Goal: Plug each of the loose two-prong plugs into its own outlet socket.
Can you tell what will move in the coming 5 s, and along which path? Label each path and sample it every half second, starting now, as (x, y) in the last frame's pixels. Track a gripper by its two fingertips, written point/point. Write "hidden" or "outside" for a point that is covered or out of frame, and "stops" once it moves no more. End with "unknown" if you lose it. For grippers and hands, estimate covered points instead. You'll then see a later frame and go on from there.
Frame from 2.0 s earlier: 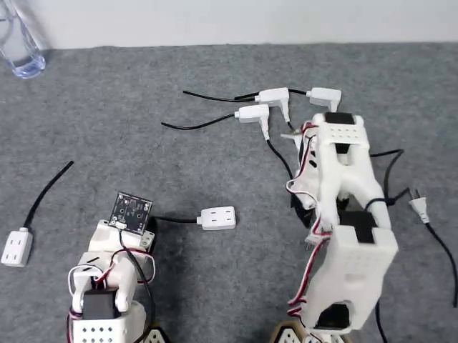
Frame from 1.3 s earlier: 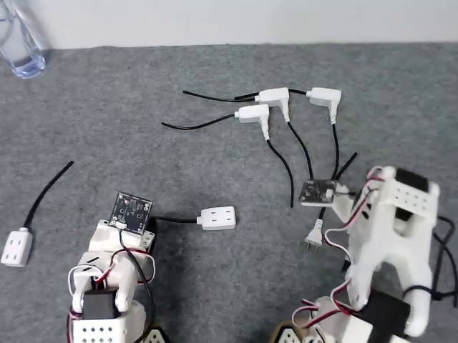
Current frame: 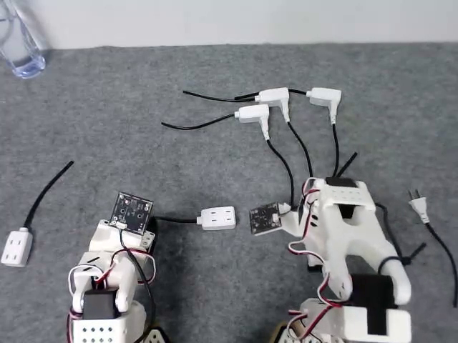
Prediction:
white two-prong plug with black cord: (328, 204) (330, 202) hidden hidden hidden (352, 200) stops
right gripper: (313, 269)/(312, 237) (315, 250)/(313, 225) (313, 238)/(312, 217) (312, 226)/(310, 208) (310, 214)/(308, 200) (320, 206)/(322, 190) (324, 218)/(323, 195) (325, 220)/(321, 196) (325, 218)/(320, 196) (324, 219)/(320, 197) (321, 220)/(317, 198)

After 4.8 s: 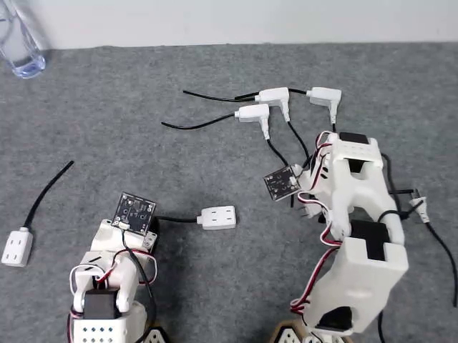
white two-prong plug with black cord: (352, 200) (352, 200) (352, 200) (352, 200) (347, 204) (337, 214) (327, 224) (308, 231) (284, 236) hidden hidden
left gripper: (142, 219)/(155, 220) (142, 219)/(155, 220) (142, 219)/(155, 220) (142, 219)/(155, 220) (144, 216)/(158, 217) (155, 204)/(172, 201) (165, 191)/(187, 185) (178, 189)/(201, 182) (191, 193)/(215, 188) (196, 195)/(220, 192) (195, 196)/(217, 194)
right gripper: (323, 220)/(318, 197) (319, 220)/(316, 199) (319, 220)/(315, 200) (316, 218)/(314, 202) (311, 213)/(310, 201) (298, 212)/(299, 201) (285, 212)/(288, 200) (267, 214)/(271, 202) (245, 218)/(250, 206) (235, 219)/(240, 208) (232, 218)/(238, 207)

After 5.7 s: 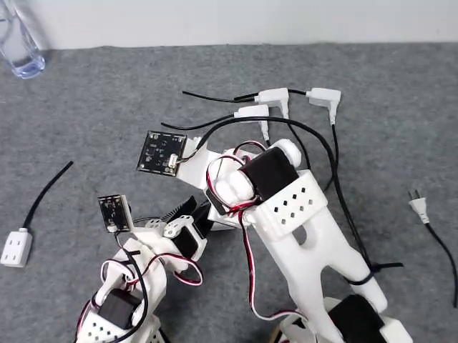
white two-prong plug with black cord: hidden hidden hidden hidden hidden (332, 256) (336, 261) (339, 265) (339, 262) (334, 260) (324, 260)
right gripper: (228, 217)/(235, 206) (241, 212)/(248, 201) (301, 229)/(306, 218) (291, 236)/(298, 226) (290, 236)/(298, 226) (301, 237)/(309, 227) (307, 243)/(315, 233) (310, 247)/(317, 236) (310, 244)/(317, 233) (304, 240)/(312, 230) (293, 238)/(300, 227)

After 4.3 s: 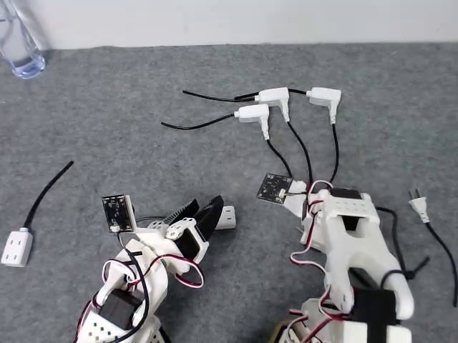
white two-prong plug with black cord: (339, 259) (328, 260) (318, 261) (293, 256) hidden (279, 243) hidden hidden hidden (318, 235) (336, 245)
right gripper: (309, 242)/(316, 231) (297, 239)/(305, 228) (286, 236)/(293, 226) (253, 237)/(260, 227) (235, 234)/(243, 224) (232, 232)/(239, 221) (231, 226)/(237, 216) (229, 222)/(234, 212) (253, 223)/(258, 212) (284, 228)/(288, 217) (303, 239)/(307, 228)

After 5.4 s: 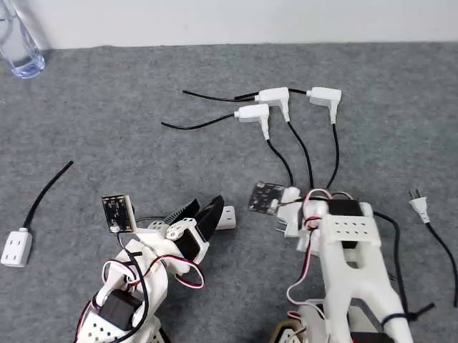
white two-prong plug with black cord: (333, 250) (326, 259) (325, 256) (315, 252) (299, 249) (285, 245) (286, 247) hidden hidden hidden (293, 232)
right gripper: (301, 240)/(306, 229) (291, 243)/(296, 232) (290, 239)/(295, 227) (278, 235)/(284, 224) (260, 232)/(267, 222) (245, 228)/(251, 217) (244, 227)/(250, 217) (244, 227)/(250, 217) (243, 225)/(249, 214) (251, 224)/(257, 213) (270, 227)/(275, 217)

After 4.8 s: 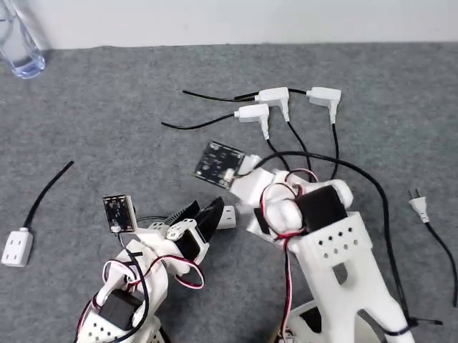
white two-prong plug with black cord: (293, 232) hidden hidden hidden (323, 224) (318, 239) (313, 254) (309, 248) (311, 248) (311, 248) hidden
right gripper: (264, 224)/(270, 213) (278, 233)/(283, 222) (292, 236)/(296, 226) (305, 230)/(309, 220) (313, 227)/(316, 216) (294, 234)/(299, 223) (276, 242)/(282, 230) (273, 234)/(279, 223) (275, 234)/(281, 223) (276, 234)/(282, 223) (268, 232)/(275, 220)

